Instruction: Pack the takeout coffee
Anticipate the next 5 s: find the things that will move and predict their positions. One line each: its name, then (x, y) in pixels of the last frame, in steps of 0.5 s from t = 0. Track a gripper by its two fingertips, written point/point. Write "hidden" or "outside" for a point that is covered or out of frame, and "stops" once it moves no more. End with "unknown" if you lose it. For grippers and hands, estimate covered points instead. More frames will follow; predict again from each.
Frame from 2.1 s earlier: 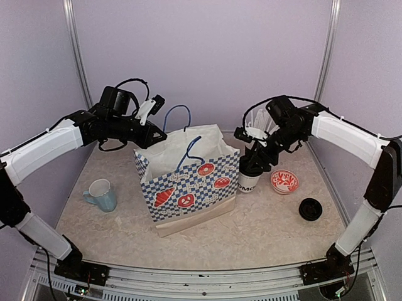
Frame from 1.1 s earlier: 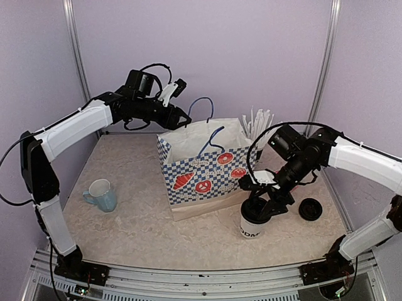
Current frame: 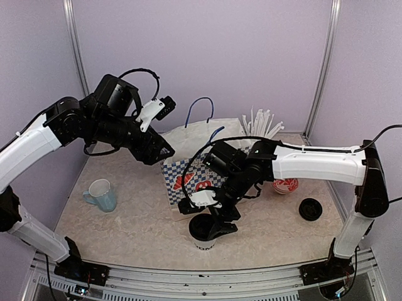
white coffee cup with black lid: (205, 232) (205, 232) (205, 232) (205, 232) (205, 232) (205, 232) (204, 232) (200, 228) (185, 216) (167, 159) (172, 133)
robot's left gripper: (159, 139)/(173, 153) (188, 189)/(196, 212) (205, 201)/(215, 230) (206, 209)/(216, 232) (203, 215)/(211, 235) (202, 216)/(210, 237) (202, 217)/(210, 237) (194, 209)/(203, 231) (171, 198)/(179, 220) (140, 138)/(153, 157) (145, 113)/(163, 127)
robot's right gripper: (209, 239)/(198, 212) (257, 203)/(249, 174) (263, 195)/(263, 169) (263, 195)/(262, 169) (263, 195)/(262, 169) (263, 197)/(262, 171) (264, 193)/(264, 167) (248, 137)/(249, 114) (212, 133)/(213, 117) (206, 125)/(206, 123) (204, 131)/(204, 131)

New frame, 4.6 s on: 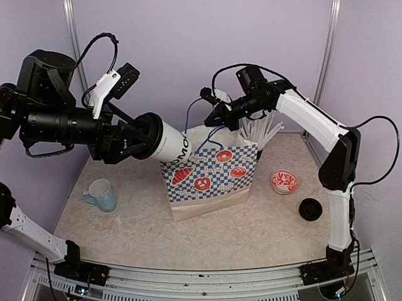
blue checkered paper bag: (209, 170) (205, 176) (210, 179) (215, 181) (219, 181) (218, 179) (218, 181) (219, 184) (220, 187) (218, 195) (214, 204)
white coffee cup with black lid: (162, 139) (176, 131) (188, 153) (191, 173) (189, 189) (197, 191) (200, 189) (203, 191) (201, 196) hidden hidden
second black-lidded coffee cup: hidden hidden hidden hidden (234, 195) (234, 194) (234, 194) (234, 195) (234, 197) (231, 204) (228, 210)
robot's left gripper: (136, 125)/(151, 142) (155, 118)/(172, 133) (174, 143)/(190, 160) (179, 165)/(194, 185) (178, 177)/(192, 200) (189, 177)/(201, 202) (194, 174)/(204, 198) (199, 176)/(208, 199) (199, 177)/(208, 200) (198, 192)/(202, 218) (191, 195)/(195, 220)
robot's right gripper: (206, 125)/(206, 124) (205, 134)/(205, 134) (210, 138)/(210, 138) (216, 139)/(218, 132) (230, 116)/(231, 103) (220, 135)/(222, 125) (235, 117)/(235, 101) (244, 146)/(244, 128) (238, 151)/(238, 148) (235, 158)/(235, 158) (234, 171)/(232, 166)

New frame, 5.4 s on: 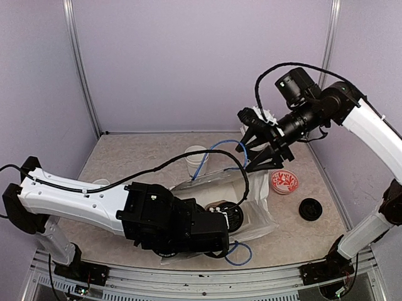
blue checkered paper bag: (217, 215) (213, 220) (209, 220) (207, 222) (206, 222) (205, 223) (204, 222) (201, 224) (199, 230) (200, 229) (203, 225)
white coffee cup with black lid: (192, 216) (186, 220) (182, 220) (182, 218) (184, 214) (184, 214) (182, 215) (183, 215) (183, 219) hidden hidden
second black-lidded coffee cup: (229, 216) (228, 219) (227, 220) (226, 221) (225, 222) (224, 222) (223, 223) (221, 226) (223, 234) (223, 233) (223, 229)
robot's left gripper: (189, 208)/(194, 234) (180, 220)/(184, 245) (177, 211)/(182, 235) (179, 209)/(183, 233) (181, 204)/(185, 228) (182, 206)/(185, 230) (181, 209)/(182, 233) (181, 207)/(182, 230) (183, 212)/(183, 237) (182, 214)/(182, 238) (183, 211)/(184, 235)
robot's right gripper: (247, 169)/(238, 150) (240, 143)/(236, 128) (226, 147)/(225, 134) (212, 155)/(214, 145) (208, 163)/(210, 154) (207, 167)/(208, 158) (203, 176)/(205, 168) (200, 187)/(200, 180) (199, 198)/(198, 193) (204, 191)/(204, 186) (212, 180)/(212, 173)

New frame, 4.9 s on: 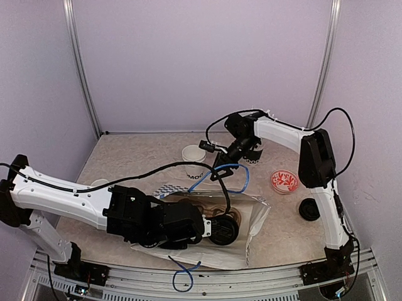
blue checkered paper bag: (202, 225) (204, 223) (202, 225) (199, 230) (201, 228) (204, 222) (207, 220) (210, 219) (207, 225) (203, 231) (202, 229)
second black-lidded coffee cup: (223, 230) (225, 226) (223, 229) (222, 237) (222, 235) (224, 229) (227, 226) (231, 224) (228, 230) (222, 239) (221, 238)
brown cardboard cup carrier: (209, 215) (210, 214) (210, 216) (209, 221) (209, 219) (212, 216) (215, 214) (219, 212) (216, 217) (211, 224) (210, 223)
stack of white paper cups: (194, 162) (194, 162) (194, 162) (193, 162) (194, 160) (201, 159) (204, 158) stops
robot's left gripper: (183, 211)/(184, 235) (186, 205)/(186, 229) (185, 207)/(185, 231) (183, 214)/(182, 238) (182, 213)/(181, 237) (186, 203)/(187, 227) (194, 199)/(194, 223) (196, 198)/(197, 222) (197, 202)/(197, 226) (187, 214)/(187, 238) (186, 214)/(187, 238)
robot's right gripper: (212, 180)/(213, 174) (205, 187)/(206, 181) (201, 194)/(201, 188) (198, 207)/(197, 203) (206, 191)/(207, 186) (213, 182)/(214, 176) (214, 184)/(216, 178) (212, 195)/(213, 190) (208, 204)/(208, 200) (205, 210)/(204, 206) (215, 189)/(216, 183)

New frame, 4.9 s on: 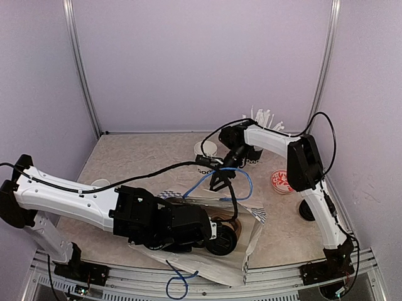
blue checkered paper bag: (201, 231) (205, 223) (209, 214) (211, 206) (210, 198) (207, 193) (204, 188) (202, 188) (199, 187) (197, 184) (198, 181)
white coffee cup with black lid: hidden hidden (187, 225) (188, 221) (187, 210) (184, 206) (182, 207) (180, 206) (180, 203) hidden hidden
second black-lidded coffee cup: (221, 239) (222, 234) (222, 232) (223, 227) (223, 214) (221, 207) (218, 206) (216, 206) (216, 202) hidden hidden
robot's left gripper: (186, 214)/(187, 238) (186, 210)/(188, 234) (188, 207)/(193, 231) (186, 207)/(194, 229) (186, 197)/(195, 217) (183, 194)/(193, 214) (179, 189)/(194, 215) (182, 183)/(199, 209) (187, 169)/(206, 195) (186, 149)/(206, 172) (190, 136)/(210, 160)
robot's right gripper: (211, 192)/(212, 186) (223, 175)/(223, 168) (234, 175)/(231, 168) (234, 175)/(231, 169) (236, 175)/(233, 169) (237, 174)/(234, 168) (237, 173)/(235, 167) (238, 171)/(236, 165) (239, 171)/(237, 165) (244, 152)/(244, 144) (258, 122)/(262, 115)

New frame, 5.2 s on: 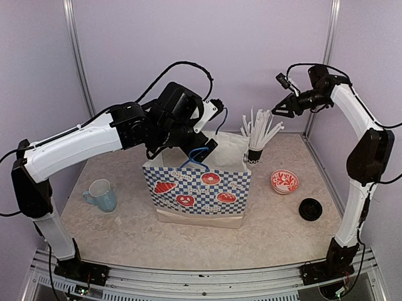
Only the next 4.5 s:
white paper-wrapped straw: (257, 134) (257, 134) (257, 134) (258, 128) (254, 110) (247, 107) (235, 121) hidden hidden hidden
robot's left gripper: (191, 124)/(213, 147) (173, 92)/(201, 109) (143, 88)/(172, 96) (138, 88)/(168, 95) (130, 86)/(161, 91) (126, 87)/(156, 91) (122, 89)/(152, 92) (117, 95)/(148, 98) (119, 98)/(150, 102) (116, 103)/(147, 107)
robot's right gripper: (272, 113)/(276, 109) (264, 115)/(267, 112) (257, 121)/(259, 120) (262, 110)/(262, 109) (276, 76)/(276, 76) (261, 86)/(261, 86) (259, 83)/(259, 83) (231, 128)/(230, 117) (260, 120)/(265, 114) (253, 129)/(258, 124)

